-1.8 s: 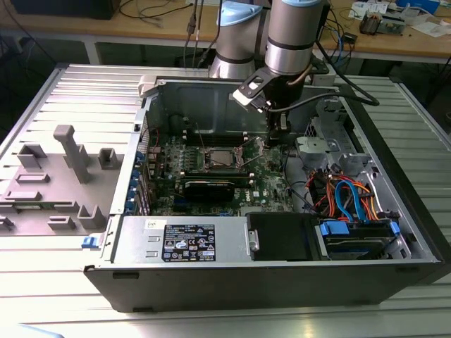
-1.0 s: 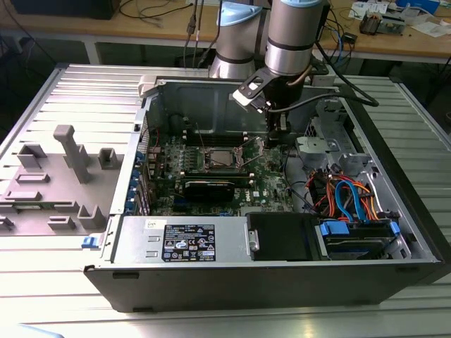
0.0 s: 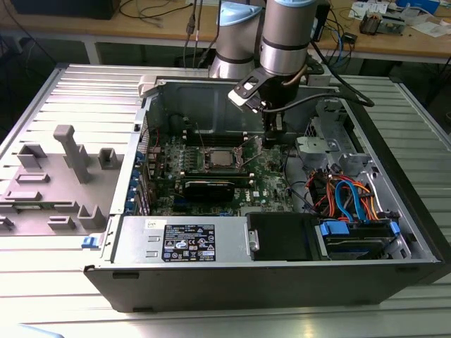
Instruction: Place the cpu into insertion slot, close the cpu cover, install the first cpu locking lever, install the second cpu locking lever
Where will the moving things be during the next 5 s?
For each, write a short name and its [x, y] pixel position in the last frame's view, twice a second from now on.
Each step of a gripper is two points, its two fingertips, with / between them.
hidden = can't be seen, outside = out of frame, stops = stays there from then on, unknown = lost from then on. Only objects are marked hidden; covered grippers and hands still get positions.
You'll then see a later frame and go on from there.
metal cpu socket cover: [250, 151] [249, 151] [247, 150] [246, 150] [245, 149] [240, 148] [235, 148] [229, 150] [221, 158] stops
gripper: [267, 146]/[267, 146] [265, 146]/[265, 146] [263, 146]/[263, 146] [261, 146]/[261, 146] [256, 146]/[256, 145] [250, 145]/[250, 145] [246, 145]/[246, 145] [245, 145]/[244, 145] stops

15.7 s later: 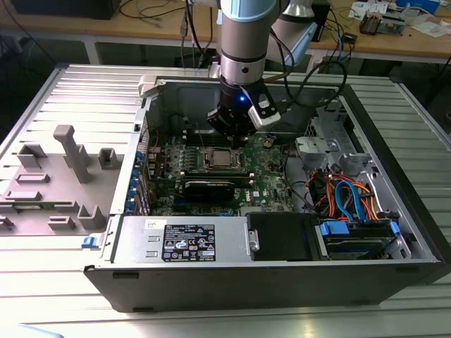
gripper: [235, 147]/[235, 147] [233, 149]/[233, 149] [230, 150]/[229, 150] [225, 150]/[225, 150] [221, 150]/[221, 150] [218, 153]/[218, 153] [214, 154]/[214, 154] [212, 154]/[212, 154] [212, 154]/[212, 154] [210, 156]/[210, 156] [209, 158]/[209, 158]

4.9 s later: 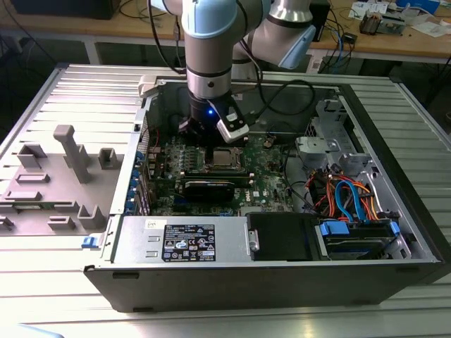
gripper: [209, 158]/[209, 158] [209, 158]/[209, 158] [209, 159]/[209, 159] [209, 159]/[209, 159] [209, 159]/[209, 159] [209, 158]/[209, 158] [209, 154]/[209, 154] [209, 153]/[209, 153] [212, 153]/[212, 153] [215, 154]/[215, 154] [218, 154]/[218, 154]

